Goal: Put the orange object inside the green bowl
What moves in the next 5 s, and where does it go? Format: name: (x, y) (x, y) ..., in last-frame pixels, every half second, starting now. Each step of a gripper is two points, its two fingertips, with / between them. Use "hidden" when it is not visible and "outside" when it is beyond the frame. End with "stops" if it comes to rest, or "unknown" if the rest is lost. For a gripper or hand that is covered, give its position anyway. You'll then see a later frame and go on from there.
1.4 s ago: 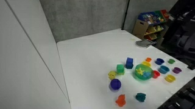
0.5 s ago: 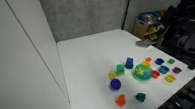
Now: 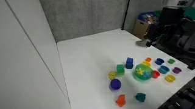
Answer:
orange toy figure: (121, 101) (121, 101) (121, 101) (121, 101) (121, 101) (121, 101) (121, 101) (121, 101) (118, 100) (122, 106) (122, 108)
gripper: (161, 44)/(149, 46) (153, 57)/(144, 60) (144, 68)/(136, 73) (139, 76)/(131, 82) (139, 78)/(131, 83) (132, 86)/(125, 93) (130, 93)/(124, 101) (127, 96)/(122, 104) (122, 98)/(120, 101) (118, 91)/(118, 91) (124, 86)/(121, 91)

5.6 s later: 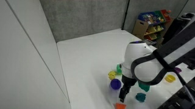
orange toy figure: (121, 108) (121, 108) (121, 108) (120, 108) (115, 108) (114, 108) (114, 108) hidden hidden hidden (112, 108)
gripper: (128, 92)/(122, 100) (125, 97)/(120, 105) (121, 103)/outside (117, 106)/(115, 108) (114, 101)/(113, 101) (115, 98)/(113, 100) (120, 101)/(116, 107) (121, 107)/outside outside outside (115, 107)/(114, 108)

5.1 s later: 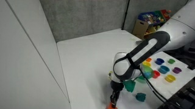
orange toy figure: (112, 108) (108, 101) (109, 90) (120, 78) (132, 71) (145, 64) (147, 64) (145, 67) stops
gripper: (115, 106)/(114, 107) (112, 97)/(112, 98) (112, 87)/(112, 87) (124, 74)/(124, 75) (140, 65)/(139, 65) (151, 61)/(150, 62) (156, 61)/(154, 62) (156, 63)/(150, 66) (157, 64)/(149, 68) (166, 54)/(155, 58) (180, 47)/(166, 51)

